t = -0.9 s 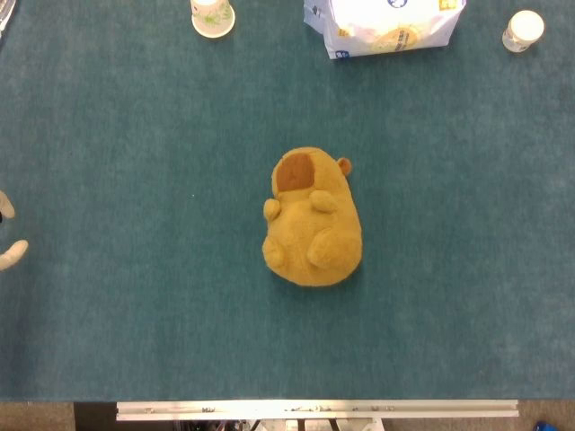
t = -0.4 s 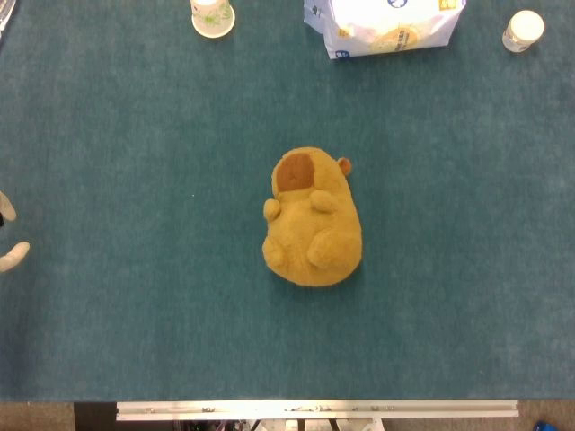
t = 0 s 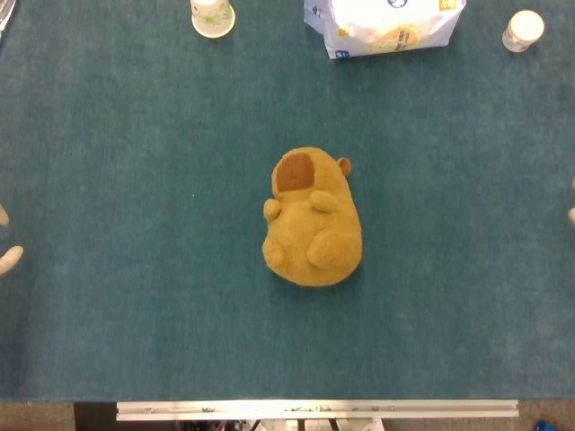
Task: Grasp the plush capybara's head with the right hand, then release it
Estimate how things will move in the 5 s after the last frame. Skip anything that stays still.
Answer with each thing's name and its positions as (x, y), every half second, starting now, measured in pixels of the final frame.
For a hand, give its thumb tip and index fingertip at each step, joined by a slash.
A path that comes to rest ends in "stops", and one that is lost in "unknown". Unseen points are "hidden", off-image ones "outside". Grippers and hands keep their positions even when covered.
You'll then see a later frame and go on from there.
left robot hand: (20, 249)/(5, 223) (11, 254)/(1, 227) (5, 257)/(0, 230) (2, 259)/(0, 232) (2, 260)/(0, 233) (2, 261)/(0, 234) (3, 262)/(0, 235) stops
right robot hand: (571, 214)/(573, 182) (478, 211)/(449, 152) (408, 202)/(363, 142) (361, 211)/(314, 157) (342, 214)/(308, 171) (333, 216)/(312, 185) (335, 216)/(334, 195) (323, 220)/(316, 194) (319, 217)/(310, 188) (320, 222)/(312, 192) (321, 214)/(320, 194)

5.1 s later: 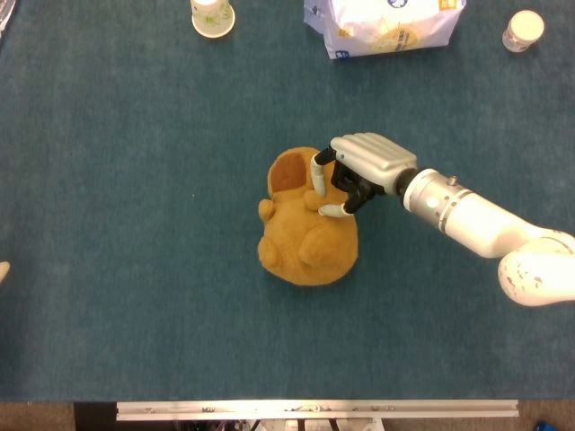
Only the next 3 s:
left robot hand: (6, 265)/(0, 237) (7, 265)/(0, 238) (7, 266)/(0, 238) (7, 264)/(0, 236) (8, 252)/(0, 225) (16, 232)/(1, 207) (22, 215)/(7, 189)
right robot hand: (321, 211)/(322, 195) (321, 219)/(314, 191) (320, 213)/(319, 192) (327, 220)/(316, 191) (373, 235)/(323, 164) (509, 202)/(475, 140) outside

